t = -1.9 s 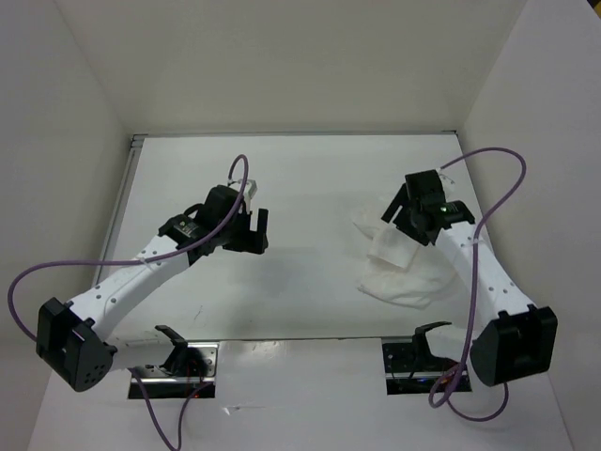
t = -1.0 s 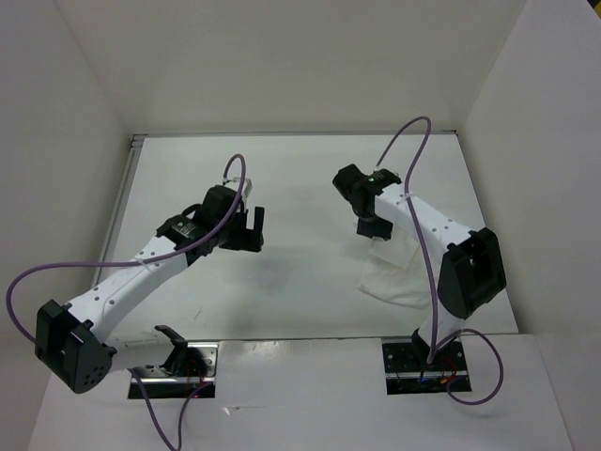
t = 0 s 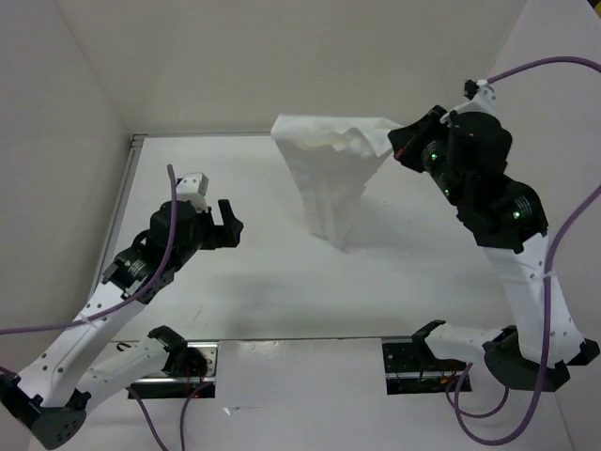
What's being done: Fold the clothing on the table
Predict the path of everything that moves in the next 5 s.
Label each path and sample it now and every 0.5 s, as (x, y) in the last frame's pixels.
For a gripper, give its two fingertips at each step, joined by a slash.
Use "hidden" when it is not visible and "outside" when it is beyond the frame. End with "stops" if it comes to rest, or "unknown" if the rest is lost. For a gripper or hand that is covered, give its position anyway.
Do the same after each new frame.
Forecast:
white pleated skirt: (332, 169) (337, 205) (341, 241) (336, 222) (335, 216) (335, 216) (336, 215) (331, 216) (300, 239) (299, 244) (302, 245)
robot's left gripper: (209, 223)/(242, 223) (208, 221)/(239, 222) (205, 221)/(237, 220) (213, 213)/(243, 211) (245, 217)/(264, 209) (257, 228)/(274, 214) (266, 223)/(272, 216) (263, 211)/(263, 211) (252, 193)/(252, 193) (246, 201)/(246, 201) (245, 202)/(245, 202)
robot's right gripper: (387, 133)/(387, 133) (321, 178)/(321, 178) (345, 136)/(345, 136) (315, 156)/(331, 161) (343, 142)/(347, 143) (369, 194)/(371, 194) (376, 202)/(379, 203) (373, 216)/(374, 217) (351, 286)/(351, 286) (329, 175)/(343, 176) (326, 179)/(338, 176)

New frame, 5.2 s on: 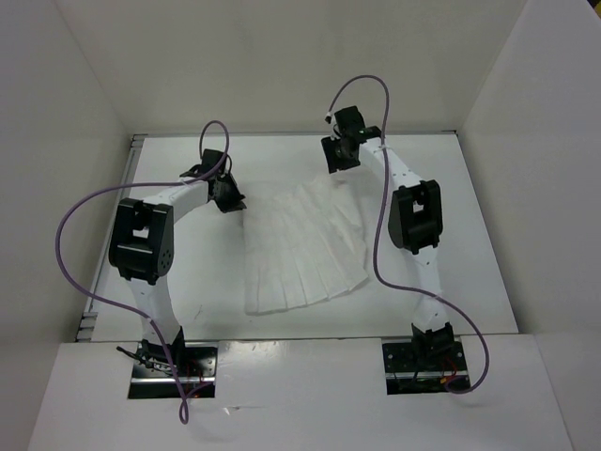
white pleated skirt: (303, 245) (305, 247) (304, 249) (291, 242) (295, 170) (301, 136) (305, 194) (310, 208) (309, 133) (309, 203) (313, 242)
robot's left gripper: (245, 207)/(245, 207) (244, 212)/(244, 212) (239, 212)/(239, 212) (237, 196)/(237, 196) (239, 130)/(239, 130) (236, 142)/(236, 142) (238, 227)/(238, 227) (243, 163)/(243, 163) (234, 85)/(234, 85) (238, 231)/(238, 231) (245, 246)/(245, 246)
robot's right gripper: (329, 172)/(341, 169) (319, 174)/(329, 171) (324, 181)/(324, 181) (339, 186)/(339, 186) (352, 117)/(352, 117) (360, 123)/(360, 123) (364, 225)/(364, 225) (365, 171)/(365, 171) (389, 84)/(389, 84) (353, 239)/(353, 239) (360, 259)/(360, 259)

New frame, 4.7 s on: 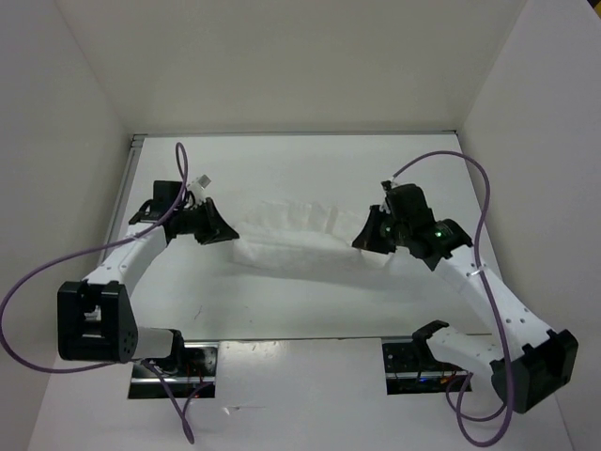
white pleated skirt: (310, 241) (315, 242) (321, 244) (325, 246) (328, 249) (331, 252) (335, 255) (340, 255) (345, 255) (348, 252) (351, 249)
robot's left gripper: (237, 236)/(237, 236) (252, 238)/(252, 238) (274, 217)/(274, 217) (270, 223)/(270, 223) (249, 65)/(249, 65) (256, 221)/(256, 221) (261, 239)/(261, 239) (289, 211)/(289, 211) (295, 218)/(295, 218) (296, 219)/(296, 219) (289, 216)/(298, 213)
robot's right gripper: (355, 244)/(355, 244) (366, 258)/(366, 258) (382, 254)/(382, 254) (382, 228)/(382, 228) (393, 87)/(393, 87) (368, 204)/(368, 204) (379, 258)/(379, 258) (394, 263)/(394, 263) (401, 260)/(401, 260) (404, 248)/(404, 248) (405, 235)/(411, 240)

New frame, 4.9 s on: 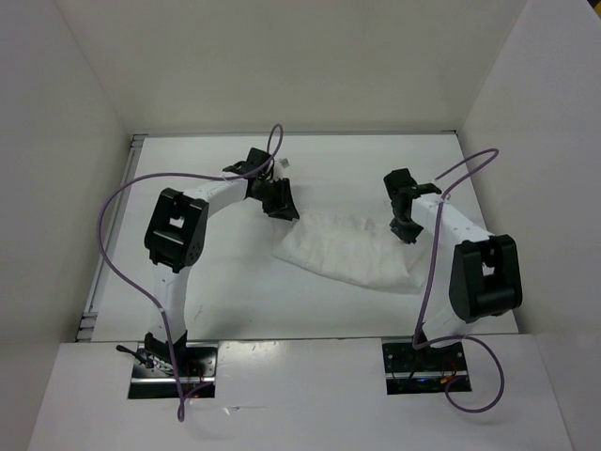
white pleated skirt: (351, 249) (351, 249) (351, 249) (324, 238) (309, 229) (312, 224) stops
robot's left gripper: (293, 219)/(298, 217) (291, 185)/(292, 185) (312, 228)/(312, 228) (290, 248)/(290, 248) (263, 230)/(263, 230) (265, 208)/(265, 208) (314, 213)/(314, 213) (315, 230)/(315, 230) (315, 230)/(315, 230) (311, 219)/(311, 219) (305, 213)/(305, 213)
robot's right gripper: (405, 239)/(408, 241) (400, 210)/(414, 222) (376, 252)/(390, 262) (361, 253)/(375, 260) (342, 220)/(359, 226) (374, 202)/(379, 205) (369, 222)/(369, 222) (362, 235)/(362, 235) (371, 259)/(371, 259) (377, 230)/(400, 242) (364, 244)/(385, 259)

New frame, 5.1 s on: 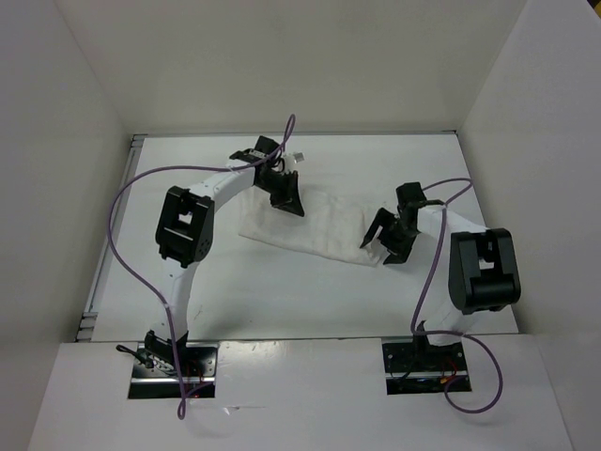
white pleated skirt: (315, 225) (311, 223) (308, 221) (308, 219) (302, 214) (297, 216) (292, 213) (287, 212) (281, 212) stops
robot's left gripper: (304, 215)/(304, 215) (294, 227)/(294, 227) (308, 243)/(308, 243) (308, 244)/(308, 244) (320, 239)/(323, 239) (232, 197)/(235, 196) (248, 222)/(249, 222) (255, 223)/(256, 223) (250, 223)/(253, 222) (249, 180)/(253, 178) (263, 237)/(264, 237)
robot's right gripper: (362, 246)/(383, 261) (364, 246)/(364, 246) (362, 243)/(362, 243) (362, 236)/(362, 236) (344, 206)/(344, 206) (345, 206)/(345, 206) (311, 193)/(311, 193) (267, 200)/(267, 200) (250, 215)/(258, 216) (268, 176)/(279, 176) (290, 210)/(296, 211)

